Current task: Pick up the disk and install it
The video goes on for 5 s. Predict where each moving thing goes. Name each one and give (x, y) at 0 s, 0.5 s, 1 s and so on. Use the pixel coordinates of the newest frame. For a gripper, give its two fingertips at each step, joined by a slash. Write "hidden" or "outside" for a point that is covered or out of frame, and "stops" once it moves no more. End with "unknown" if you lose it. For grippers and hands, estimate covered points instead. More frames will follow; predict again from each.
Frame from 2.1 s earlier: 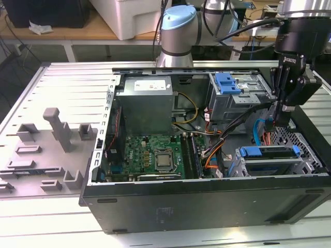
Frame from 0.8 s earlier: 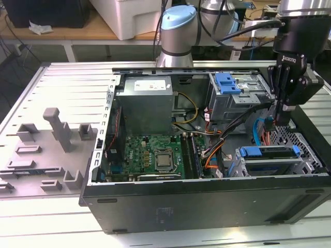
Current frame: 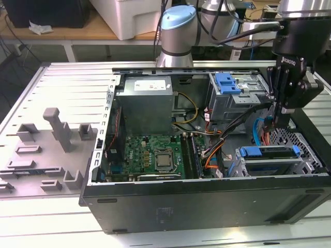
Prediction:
gripper: (281, 121)/(282, 122) (282, 123)/(283, 124) (282, 124)/(284, 126) (282, 125)/(284, 127) (282, 125)/(284, 127) (282, 126)/(284, 128) (282, 126)/(284, 128) (283, 126)/(284, 129) (283, 127)/(285, 129) (284, 128)/(286, 130) (286, 130)/(287, 132)

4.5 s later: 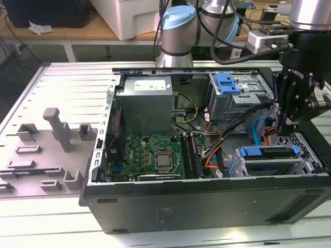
gripper: (284, 128)/(286, 130) (286, 130)/(287, 132) (285, 131)/(287, 134) (285, 132)/(286, 134) (284, 132)/(286, 134) (284, 133)/(286, 135) (285, 134)/(287, 136) (284, 135)/(286, 137) (284, 136)/(286, 138) stops

